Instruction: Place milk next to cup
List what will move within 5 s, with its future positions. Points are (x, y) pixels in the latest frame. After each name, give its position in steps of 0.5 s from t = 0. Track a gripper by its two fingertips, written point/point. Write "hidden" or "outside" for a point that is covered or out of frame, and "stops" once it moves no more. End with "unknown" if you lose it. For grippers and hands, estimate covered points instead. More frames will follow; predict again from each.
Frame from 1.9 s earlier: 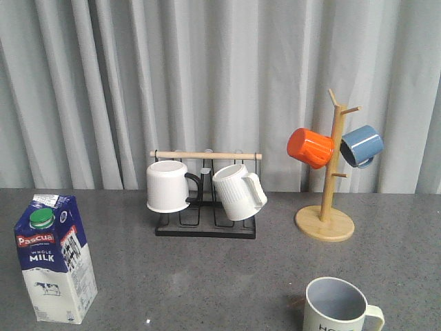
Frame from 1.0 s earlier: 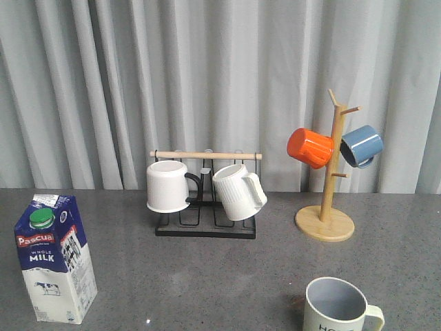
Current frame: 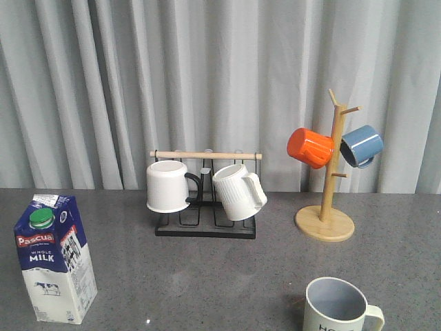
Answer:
white HOME mug: (338, 310) (338, 310) (338, 310) (335, 308) (318, 298) (279, 292) (251, 300) (249, 305) stops
robot's right gripper: outside outside outside outside (373, 326)/(376, 326) (294, 276)/(296, 276) (280, 312)/(284, 310) (282, 324)/(298, 316) outside outside outside

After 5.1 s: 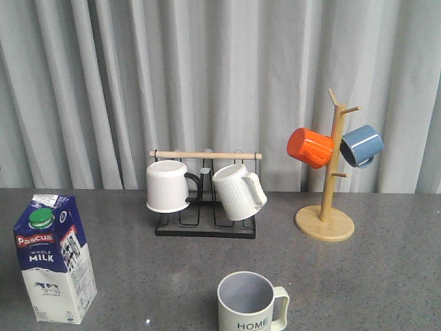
blue and white milk carton: (56, 260) (56, 260) (56, 260) (56, 260) (63, 253) (82, 236) (139, 228) (171, 276) (178, 288) stops
robot's left gripper: outside outside (1, 188)/(41, 186) (21, 212)/(57, 210) (38, 229)/(67, 228) (62, 202)/(84, 197) (123, 191)/(142, 192) (165, 243)/(185, 248) (174, 257)/(194, 263) (171, 256)/(197, 264) (162, 232)/(191, 239)

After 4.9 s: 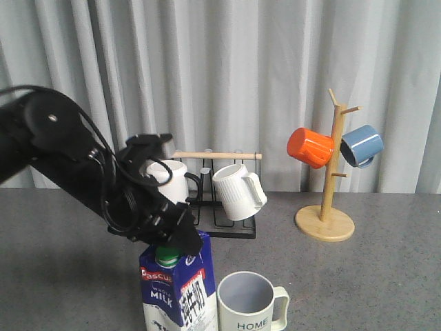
robot's left gripper: (166, 242)/(194, 250) (122, 175)/(144, 181) outside outside outside outside outside outside outside stops

